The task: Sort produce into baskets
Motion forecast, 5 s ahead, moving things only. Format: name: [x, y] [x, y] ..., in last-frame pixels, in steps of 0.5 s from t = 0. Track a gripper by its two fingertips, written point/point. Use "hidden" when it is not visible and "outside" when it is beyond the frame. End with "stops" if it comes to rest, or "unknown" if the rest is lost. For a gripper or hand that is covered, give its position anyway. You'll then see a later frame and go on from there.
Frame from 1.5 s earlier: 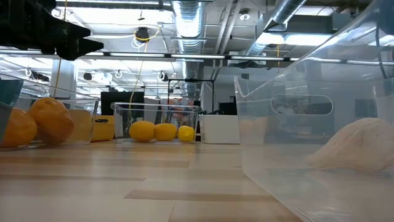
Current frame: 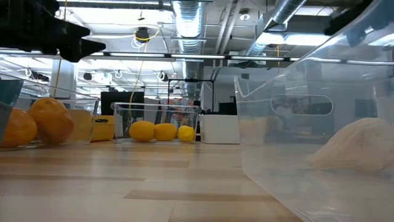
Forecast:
orange-brown oblong potato: [51, 121] [51, 121] [51, 121] [51, 121] [53, 125] [54, 127] stops
robot's left gripper: [105, 46]/[90, 34] [106, 52]/[91, 40] [108, 55]/[93, 45] stops
robot's right gripper: [331, 23]/[324, 33] [328, 44]/[327, 45] [321, 57]/[320, 58] [317, 57]/[316, 58] [314, 45]/[312, 47] [306, 62]/[305, 63] stops

